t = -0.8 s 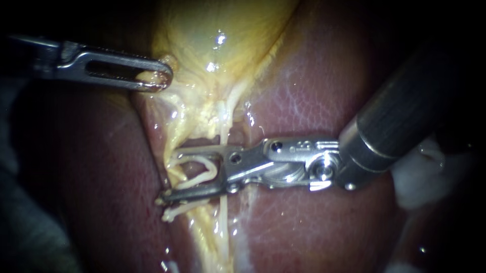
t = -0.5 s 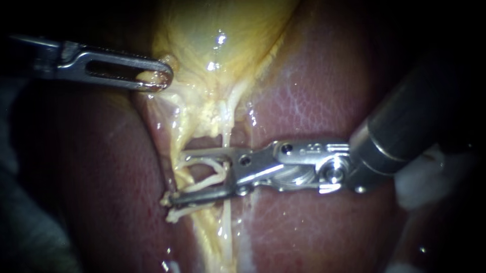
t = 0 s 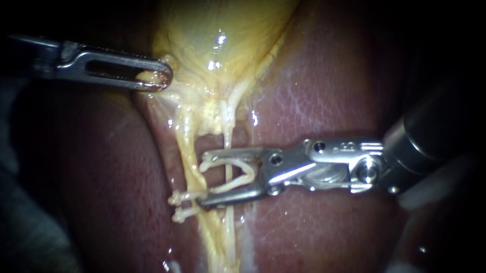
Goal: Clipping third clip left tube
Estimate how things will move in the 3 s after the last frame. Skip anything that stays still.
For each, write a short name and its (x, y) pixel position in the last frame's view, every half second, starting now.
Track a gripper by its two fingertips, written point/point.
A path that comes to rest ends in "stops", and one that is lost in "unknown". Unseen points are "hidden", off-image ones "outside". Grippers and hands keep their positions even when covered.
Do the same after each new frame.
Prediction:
white surgical clip: (227, 174) (236, 168) (229, 163) (203, 169) (193, 166) (190, 161) (191, 157)
right gripper: (202, 155)/(198, 202) (210, 150)/(208, 194) (205, 146)/(204, 185) (177, 153)/(178, 195) (166, 152)/(167, 190) (161, 148)/(162, 178) (163, 150)/(162, 164)

